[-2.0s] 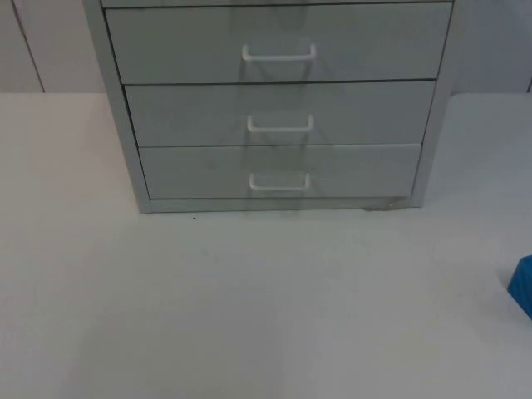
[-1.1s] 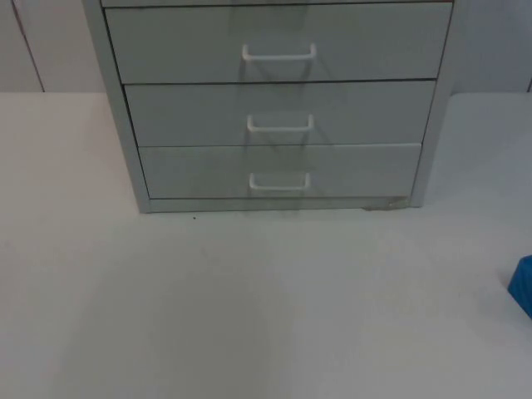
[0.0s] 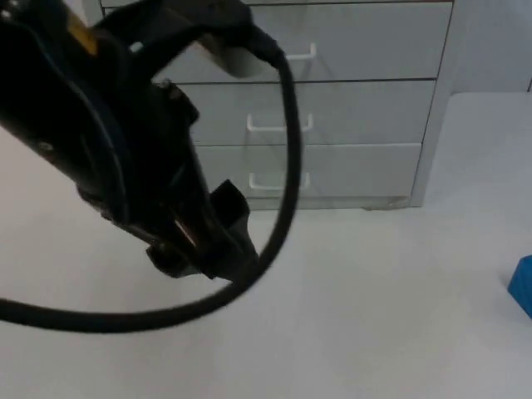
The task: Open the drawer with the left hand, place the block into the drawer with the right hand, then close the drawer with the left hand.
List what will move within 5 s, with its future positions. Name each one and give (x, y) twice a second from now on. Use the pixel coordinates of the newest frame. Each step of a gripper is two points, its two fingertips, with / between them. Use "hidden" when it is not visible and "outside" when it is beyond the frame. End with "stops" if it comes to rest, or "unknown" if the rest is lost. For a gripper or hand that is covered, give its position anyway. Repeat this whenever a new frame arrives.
grey drawer with white handle: (280, 171) (280, 171) (280, 171) (280, 171) (280, 171) (279, 173) (282, 195) (286, 228) (287, 237) stops
robot's left gripper: (184, 210)/(230, 261) (246, 211)/(262, 256) (269, 201)/(271, 243) (287, 193)/(281, 232) (275, 192)/(271, 228) (276, 201)/(275, 206) (281, 244)/(280, 249) (283, 331)/(283, 336) (283, 347)/(282, 353) (282, 339)/(277, 372) (293, 309)/(287, 374)

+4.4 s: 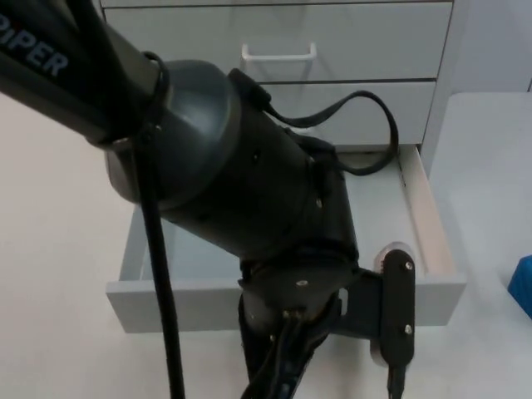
robot's left gripper: (281, 345)/(280, 357) (292, 317)/(286, 380) (301, 236)/(306, 306) (295, 200)/(312, 269) (133, 120)/(177, 149) outside/(10, 74) outside outside outside outside outside
robot's right gripper: outside outside outside outside outside outside outside outside outside outside (524, 287)/outside

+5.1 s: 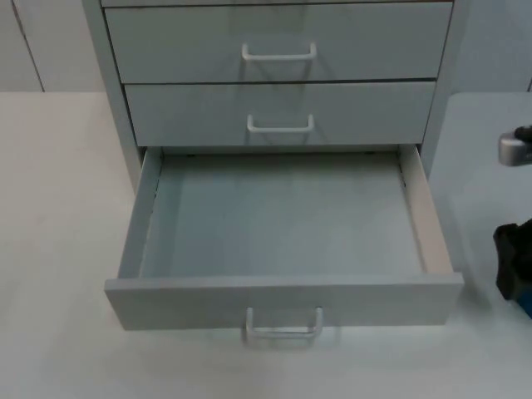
blue block: (530, 286) hidden (530, 271) hidden (524, 171) (382, 178) (353, 201) (323, 224) (311, 234) stops
robot's right gripper: (519, 295)/outside (528, 319)/outside outside outside (523, 200)/outside (360, 200)/(409, 192) (296, 241)/(340, 234) (296, 252)/(337, 248) (286, 255)/(335, 251) (301, 193)/(364, 190) (324, 175)/(394, 167)

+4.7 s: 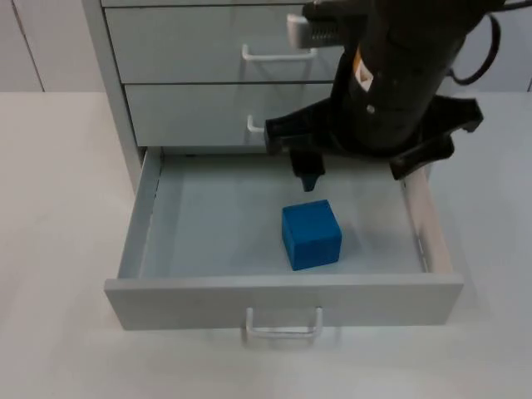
robot's left gripper: outside outside outside outside outside outside outside (57, 169)/(57, 169) (191, 260)/(191, 260) (252, 316)/(252, 316) (267, 314)/(267, 314)
robot's right gripper: (316, 180)/(383, 174) (353, 197)/(425, 187) (421, 215)/(497, 202) (528, 215)/outside outside outside outside stops

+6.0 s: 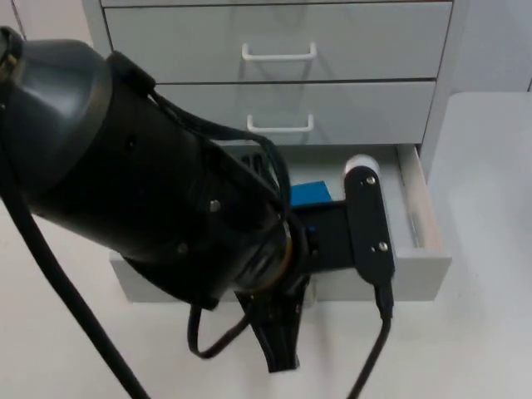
grey drawer with white handle: (281, 224) (281, 208) (281, 193) (280, 180) (280, 171) stops
blue block: (308, 214) (305, 188) hidden hidden hidden hidden hidden hidden hidden hidden hidden
robot's left gripper: (284, 266)/(284, 266) (264, 243)/(264, 243) (277, 197)/(277, 197) (260, 170)/(260, 170) (285, 192)/(285, 192) (313, 182)/(313, 182) (260, 203)/(260, 203) (76, 108)/(76, 108) outside outside outside

